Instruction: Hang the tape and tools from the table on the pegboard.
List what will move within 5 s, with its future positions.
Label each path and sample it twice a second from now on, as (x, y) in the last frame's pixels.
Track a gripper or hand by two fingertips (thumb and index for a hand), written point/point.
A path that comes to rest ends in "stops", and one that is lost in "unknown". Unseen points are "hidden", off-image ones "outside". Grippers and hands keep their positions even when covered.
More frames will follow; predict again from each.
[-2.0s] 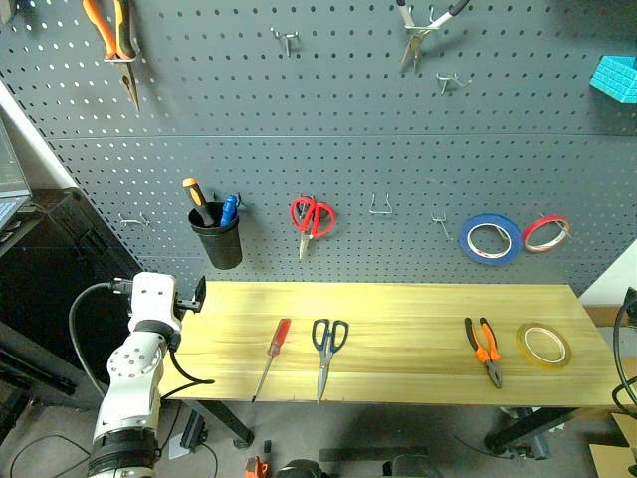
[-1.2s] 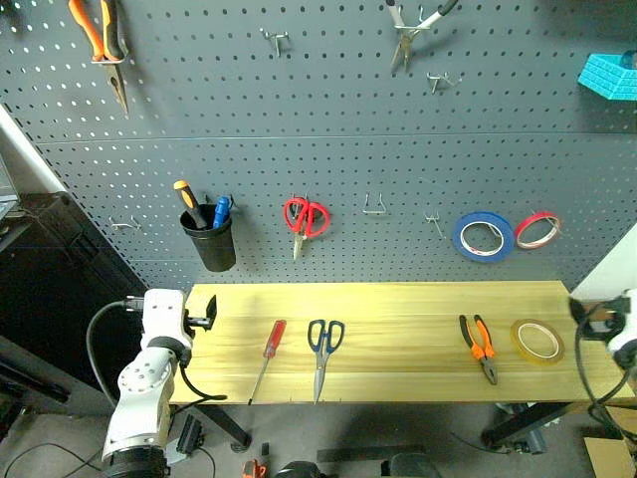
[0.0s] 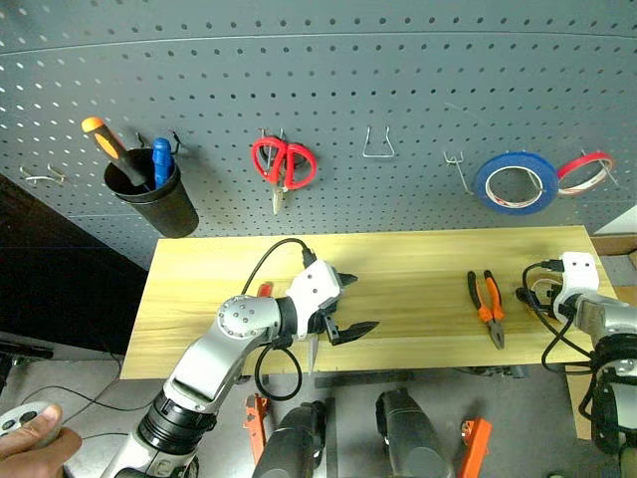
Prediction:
yellow tape roll: (549, 296) (540, 292) (565, 275) (495, 196) (447, 180) (448, 187) (437, 182) (429, 177) stops
orange and black combination pliers: (489, 309) (486, 308) (489, 309) (482, 304) (479, 303) (480, 303) (477, 301) (477, 300) (474, 302) (427, 225) (380, 148)
left gripper: (380, 323)/(358, 278) (377, 323)/(356, 278) (353, 302)/(328, 260) (364, 280)/(335, 236) (347, 256)/(314, 216) (346, 263)/(315, 223) (362, 315)/(344, 265) (355, 334)/(344, 282) (334, 332)/(320, 287) (319, 299)/(295, 254) (304, 267)/(271, 222)
right gripper: (517, 292)/(557, 290) (518, 294)/(544, 291) (554, 280)/(563, 276) (448, 218)/(463, 211) (414, 204)/(428, 199) (417, 286)/(461, 266) (459, 298)/(494, 295) (457, 294)/(490, 294) (462, 303)/(481, 301) (413, 232)/(432, 230) (364, 162)/(384, 160)
human hand: (57, 408)/(78, 434) (23, 418)/(50, 447) outside outside outside outside outside outside outside outside outside

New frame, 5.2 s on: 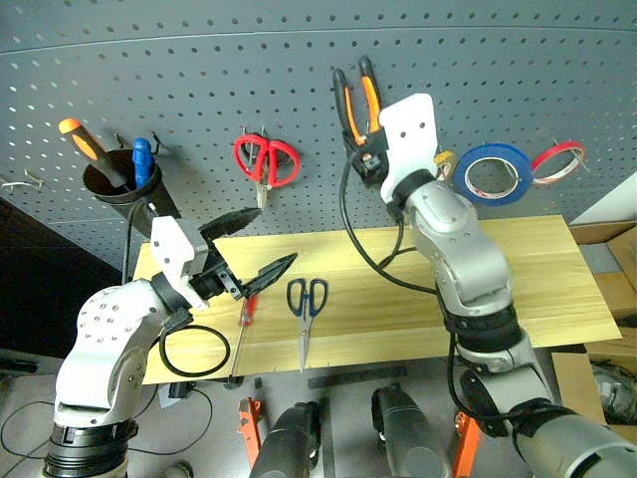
orange and black combination pliers: (361, 117) (347, 70) (356, 45) (353, 96) (353, 121) (357, 128) (368, 129) stops
blue-handled scissors: (306, 317) (304, 317) (303, 318) (301, 318) (301, 318) (303, 318) (307, 318) (309, 313) (307, 297) (295, 255) (281, 213)
left gripper: (298, 254)/(262, 209) (299, 240)/(260, 198) (309, 237)/(270, 195) (316, 234)/(276, 193) (317, 235)/(276, 198) (306, 300)/(270, 285) (319, 336)/(285, 324) (316, 331)/(296, 325) (309, 313)/(300, 310) (300, 275)/(292, 270) (289, 237)/(280, 231)
right gripper: (344, 133)/(364, 131) (324, 85)/(352, 87) (331, 58)/(362, 62) (331, 109)/(355, 112) (330, 153)/(366, 146) (332, 254)/(363, 224) (344, 321)/(365, 277) (352, 330)/(371, 285) (359, 310)/(380, 265) (361, 271)/(388, 226) (358, 258)/(386, 210)

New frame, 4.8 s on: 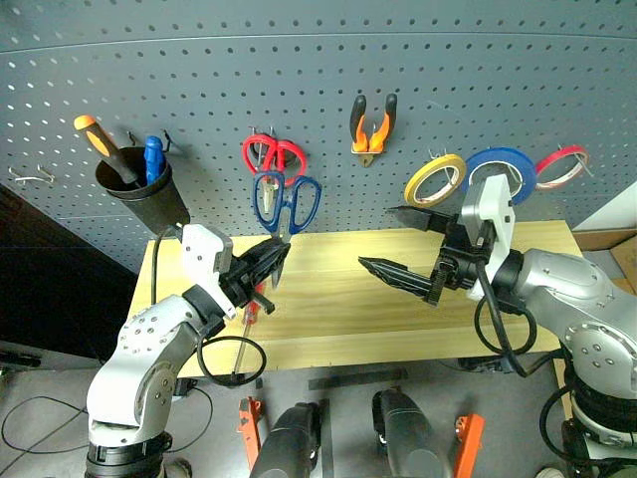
blue-handled scissors: (284, 220) (277, 202) (275, 191) (271, 183) (273, 185) (275, 185) (276, 184) (275, 185) (278, 186) stops
red-handled screwdriver: (249, 323) (249, 323) (249, 323) (246, 324) (240, 324) (233, 316) (218, 264) (202, 186) (154, 145) (122, 129) (157, 174)
left gripper: (291, 245)/(282, 238) (286, 225)/(278, 219) (287, 215)/(274, 209) (270, 296)/(231, 290) (259, 321)/(226, 314) (244, 306)/(233, 302) (234, 251)/(218, 247) (219, 171)/(197, 165) (167, 130)/(143, 126) (132, 110)/(102, 109) (182, 141)/(125, 146)
right gripper: (358, 258)/(387, 210) (357, 259)/(385, 210) (356, 261)/(383, 209) (349, 290)/(376, 250) (336, 300)/(363, 263) (335, 303)/(361, 263) (333, 283)/(355, 231) (338, 258)/(359, 198) (337, 244)/(358, 183) (335, 232)/(354, 169) (344, 236)/(368, 177)

